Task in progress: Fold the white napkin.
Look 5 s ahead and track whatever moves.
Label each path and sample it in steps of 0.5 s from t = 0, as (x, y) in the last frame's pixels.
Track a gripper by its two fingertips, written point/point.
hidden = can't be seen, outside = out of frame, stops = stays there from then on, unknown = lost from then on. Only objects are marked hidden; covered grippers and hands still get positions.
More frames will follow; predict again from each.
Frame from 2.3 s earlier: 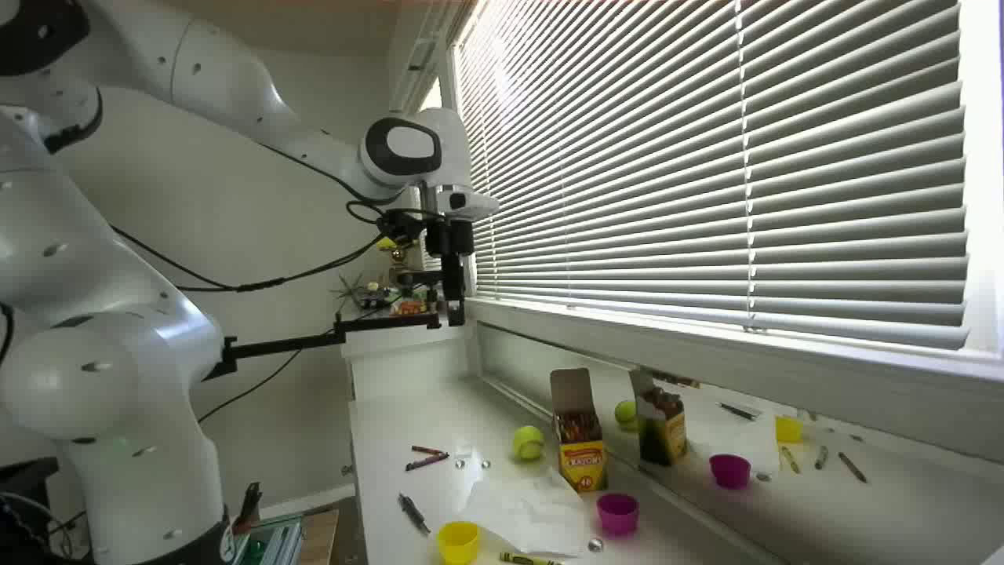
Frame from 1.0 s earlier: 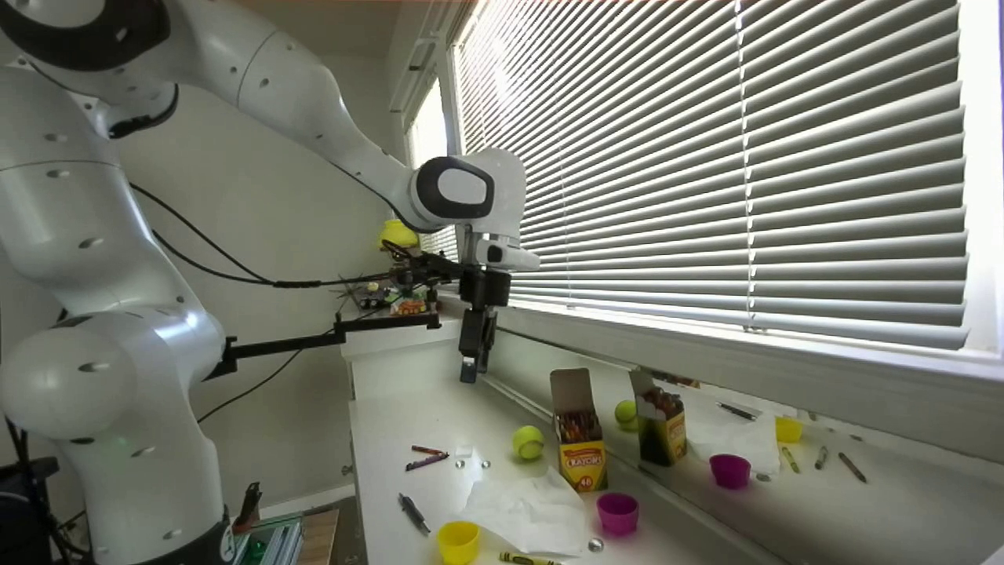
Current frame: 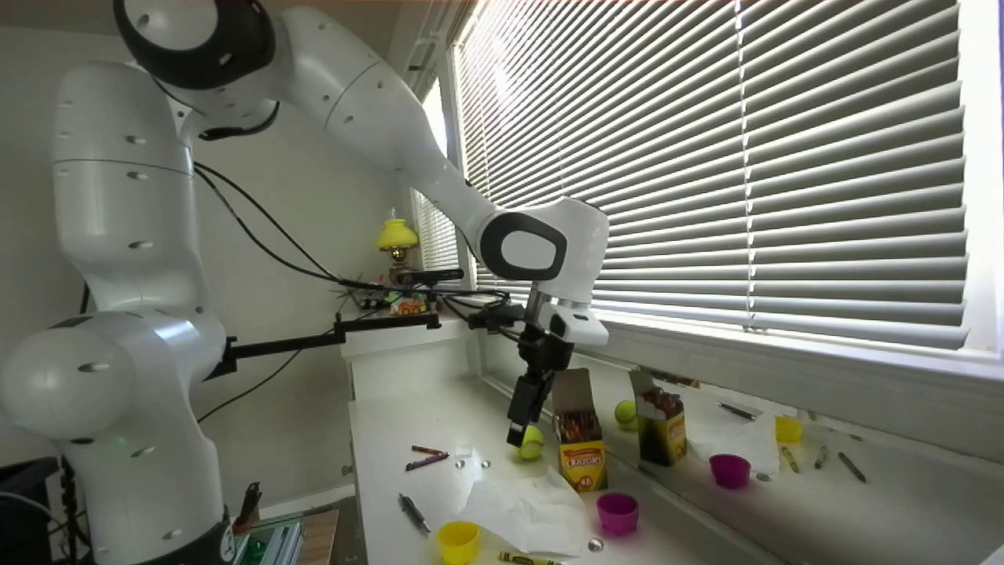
gripper: (515, 444)/(532, 422) (518, 469)/(537, 443) (518, 485)/(537, 457) (521, 498)/(542, 468) (535, 513)/(552, 469) (554, 530)/(569, 476) (573, 551)/(584, 494) (580, 557)/(590, 499) (567, 556)/(577, 497) (543, 559)/(555, 499) (541, 556)/(553, 497)

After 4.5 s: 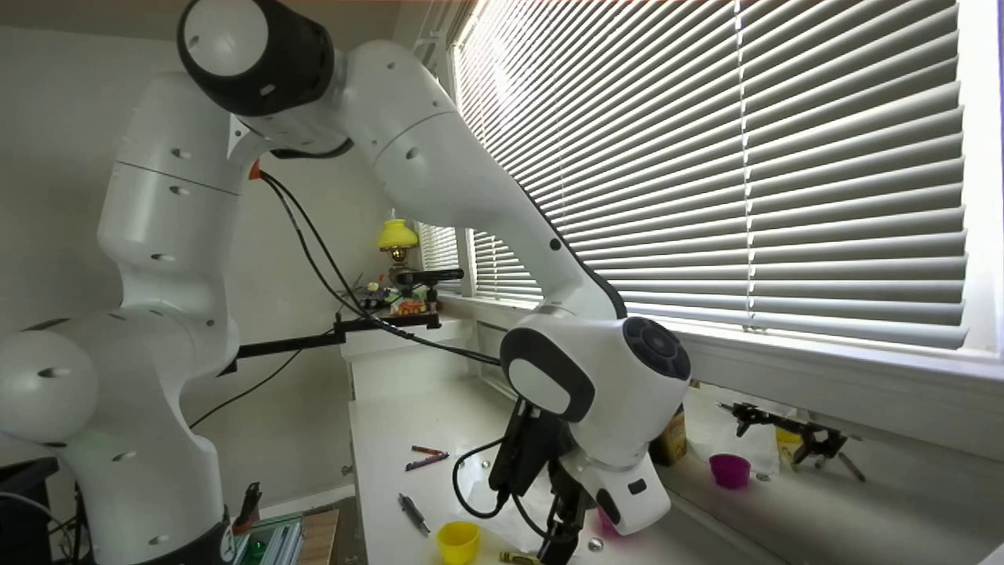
white napkin: (527, 512) (527, 512) (527, 512) (527, 512) (527, 512) (525, 511) (523, 511) (518, 508) (503, 491) (495, 474) (491, 471)
gripper: (543, 559)/(555, 499) (541, 556)/(553, 497) (543, 555)/(554, 497) (545, 558)/(556, 500) (545, 552)/(553, 510) (545, 541)/(547, 530) (544, 537)/(545, 536) (531, 512)/(531, 511) (513, 464)/(513, 463) (497, 434)/(497, 434) (482, 438)/(482, 438)

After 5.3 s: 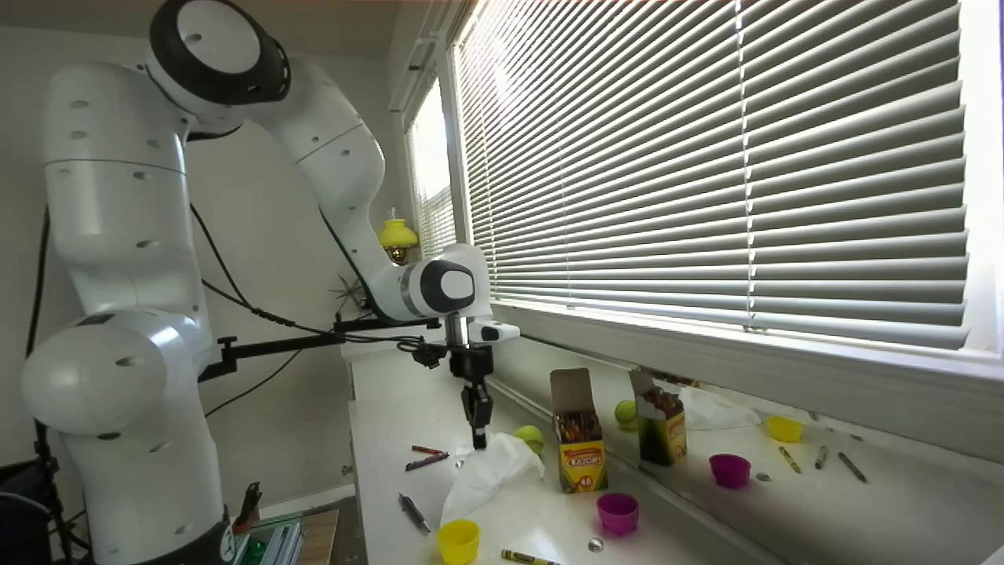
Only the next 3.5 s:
gripper: (481, 446)/(481, 446) (471, 467)/(470, 467) (458, 489)/(457, 489) (459, 490)/(456, 488) (465, 473)/(453, 465) (468, 445)/(453, 432) (496, 432)/(491, 411) (503, 428)/(500, 407)

